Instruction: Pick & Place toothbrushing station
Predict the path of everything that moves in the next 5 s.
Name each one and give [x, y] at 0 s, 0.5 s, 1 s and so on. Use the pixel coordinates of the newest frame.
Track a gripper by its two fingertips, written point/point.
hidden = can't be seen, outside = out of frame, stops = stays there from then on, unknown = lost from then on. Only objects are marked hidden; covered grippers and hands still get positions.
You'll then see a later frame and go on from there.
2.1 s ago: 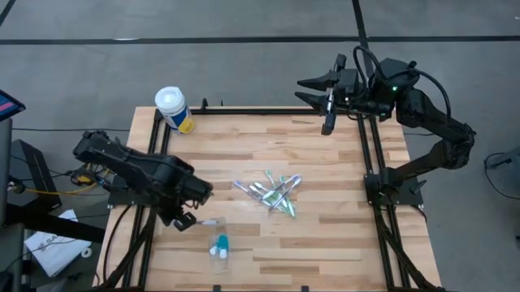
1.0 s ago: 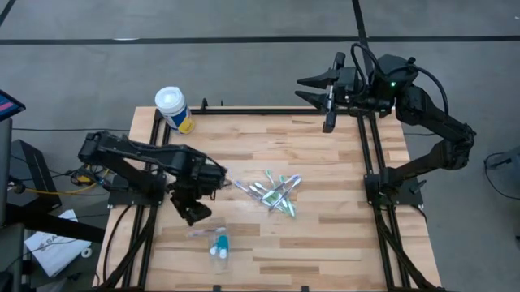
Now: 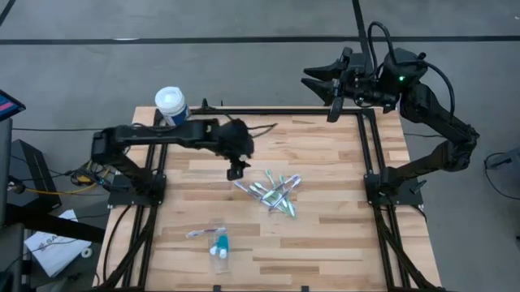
purple toothbrush: [253, 194] [253, 194] [253, 194] [253, 194] [253, 194] [245, 189] [232, 181] [208, 196] [192, 215] [195, 223] [205, 226]
purple toothbrush: [285, 194] [285, 194] [285, 194] [285, 194] [285, 194] [290, 188] [299, 179] stops
purple toothbrush: [279, 187] [279, 187] [279, 187] [279, 187] [279, 187] [287, 179] [298, 165] stops
green toothbrush: [267, 199] [267, 199] [267, 199] [267, 199] [267, 199] [272, 190] [280, 174] stops
green toothbrush: [272, 195] [272, 195] [272, 195] [272, 195] [272, 195] [277, 186] [286, 172] stops
green toothbrush: [276, 188] [276, 188] [276, 188] [276, 188] [276, 188] [283, 180] [294, 166] stops
green toothbrush: [288, 197] [288, 197] [288, 197] [288, 197] [288, 197] [293, 188] [303, 173] stops
robot's left gripper: [250, 152]/[250, 164] [241, 167]/[240, 176] [243, 173]/[240, 182] [238, 176]/[235, 185] [239, 180]/[236, 188] [239, 183]/[239, 183] [213, 178]/[213, 178] [178, 208]/[178, 208] [162, 218]/[162, 218] [164, 224]/[164, 225] [178, 225]/[178, 225]
robot's right gripper: [301, 79]/[303, 72] [301, 81]/[303, 74] [298, 84]/[300, 77] [298, 85]/[300, 78] [297, 86]/[299, 79] [292, 87]/[294, 80] [292, 82]/[294, 74] [293, 86]/[294, 77] [293, 91]/[293, 82] [293, 93]/[293, 84] [294, 96]/[293, 87]

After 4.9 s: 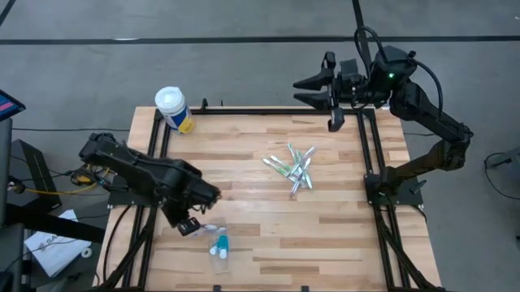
robot's left gripper: [173, 227]/[173, 227] [193, 219]/[193, 219] [195, 221]/[198, 226] [185, 213]/[192, 222] [215, 128]/[216, 138] [215, 96]/[221, 108] [220, 103]/[223, 115] [225, 112]/[228, 123] stops
robot's right gripper: [294, 95]/[293, 86] [294, 97]/[293, 88] [294, 97]/[293, 88] [296, 88]/[295, 79] [332, 67]/[339, 64] [318, 123]/[324, 123] [313, 161]/[319, 162] [306, 157]/[311, 158] [301, 161]/[306, 162] [306, 156]/[312, 157] [303, 163]/[308, 164]

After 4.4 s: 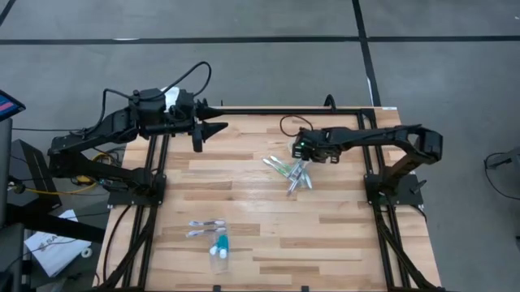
purple toothbrush: [298, 177] [300, 176] [301, 175] [297, 171] [276, 172] [246, 179] [221, 189] [210, 204] [214, 213] [219, 215] [221, 216]
robot's left gripper: [225, 112]/[228, 123] [224, 112]/[228, 122] [224, 115]/[227, 125] [224, 115]/[227, 125] [222, 108]/[226, 118] [201, 76]/[209, 80] [203, 74]/[210, 78] stops
robot's right gripper: [305, 157]/[310, 158] [304, 162]/[309, 163] [301, 163]/[306, 164] [299, 160]/[299, 160] [276, 129]/[276, 129] [248, 158]/[248, 158] [217, 177]/[217, 177] [206, 194]/[206, 194] [209, 202]/[209, 202] [215, 206]/[215, 206] [216, 220]/[215, 211]

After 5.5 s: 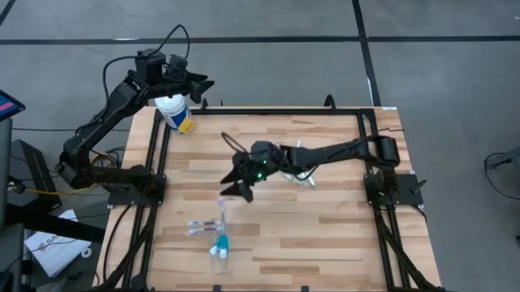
purple toothbrush: [296, 161] [296, 161] [296, 161] [295, 161] [293, 160] [291, 160] [274, 150] [253, 137] [227, 181] [209, 207] [206, 214]
robot's right gripper: [219, 192]/[220, 182] [257, 141]/[268, 138] [287, 150]/[300, 150] [289, 153]/[299, 154] [292, 160]/[297, 161] [292, 159]/[292, 159] [285, 139]/[285, 139] [254, 143]/[254, 143] [228, 193]/[228, 193] [204, 211]/[204, 211] [207, 211]/[207, 211]

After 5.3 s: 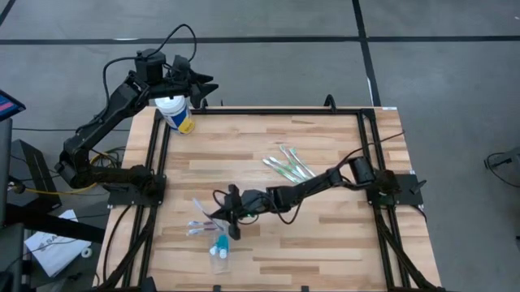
purple toothbrush: [209, 216] [210, 224] stops
green toothbrush: [281, 171] [281, 171] [281, 171] [281, 171] hidden [281, 171] [281, 171] [281, 171] [281, 171] [281, 171] [270, 171]
robot's left gripper: [213, 78]/[218, 85] [213, 78]/[218, 85] [213, 78]/[218, 85] [213, 78]/[218, 85] [226, 96]/[229, 104] [255, 130]/[255, 141] [260, 158]/[258, 168] [263, 156]/[261, 166] [264, 152]/[263, 161] [266, 158]/[265, 166] [261, 160]/[261, 161]
robot's right gripper: [210, 217]/[210, 217] [217, 233]/[217, 233] [215, 230]/[214, 225] [215, 233]/[212, 222] [219, 187]/[215, 175] [252, 135]/[250, 125] [260, 136]/[257, 125] [260, 142]/[256, 130] [260, 141]/[256, 129] [259, 142]/[257, 131] [261, 147]/[257, 136]

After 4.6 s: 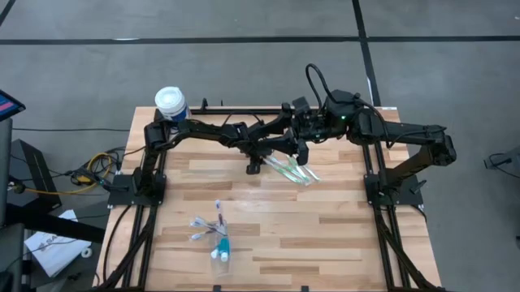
green toothbrush: [281, 171] [267, 171] [253, 171] [209, 189] [179, 205] [158, 221] [153, 237] [173, 248] [193, 258] [205, 262] [215, 264]
green toothbrush: [288, 169] [289, 161] [291, 152] stops
robot's left gripper: [266, 159]/[265, 164] [257, 161]/[257, 161] [233, 172]/[233, 173] [178, 192]/[178, 193] [146, 210]/[146, 210] [123, 216]/[123, 216] [107, 233]/[107, 233] [150, 248]/[150, 248] [177, 258]/[177, 258] [186, 259]/[186, 259] [202, 266]/[203, 266]
robot's right gripper: [259, 143]/[257, 131] [262, 148]/[257, 136] [265, 158]/[259, 145] [269, 175]/[262, 163] [268, 176]/[262, 163] [264, 170]/[260, 158] [249, 173]/[248, 161] [254, 187]/[249, 173] [286, 165]/[279, 154] [295, 156]/[288, 143] [295, 157]/[288, 144]

